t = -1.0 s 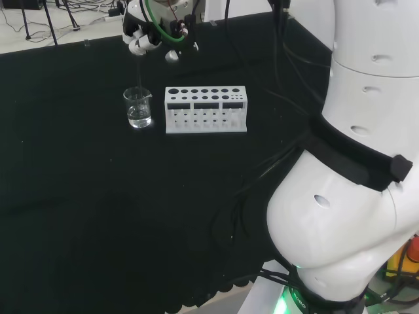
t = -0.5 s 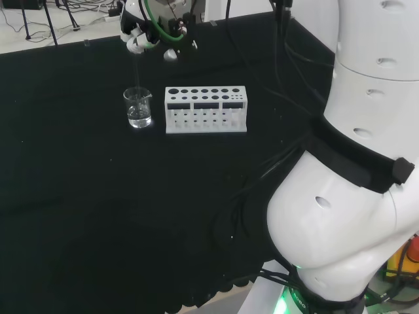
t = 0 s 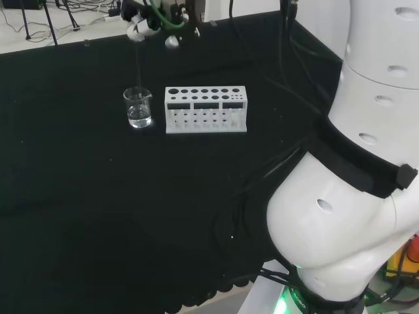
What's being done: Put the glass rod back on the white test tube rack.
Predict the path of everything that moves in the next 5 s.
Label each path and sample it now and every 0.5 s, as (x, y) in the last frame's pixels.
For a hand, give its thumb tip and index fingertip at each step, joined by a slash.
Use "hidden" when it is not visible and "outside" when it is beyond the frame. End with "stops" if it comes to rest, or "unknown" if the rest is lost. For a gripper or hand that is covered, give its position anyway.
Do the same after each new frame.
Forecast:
glass rod: (138, 64) (147, 46) (172, 39) (191, 39) (198, 44) (194, 49) (189, 50) (193, 53) (193, 56) (192, 62) (193, 70)
five-fingered robot hand: (134, 35)/(134, 27) (144, 13)/(143, 6) (169, 8)/(168, 1) (189, 7)/(189, 1) (198, 12)/(196, 4) (192, 18)/(191, 10) (188, 19)/(187, 11) (192, 22)/(191, 14) (191, 26)/(190, 18) (189, 32)/(189, 24) (191, 40)/(190, 32)

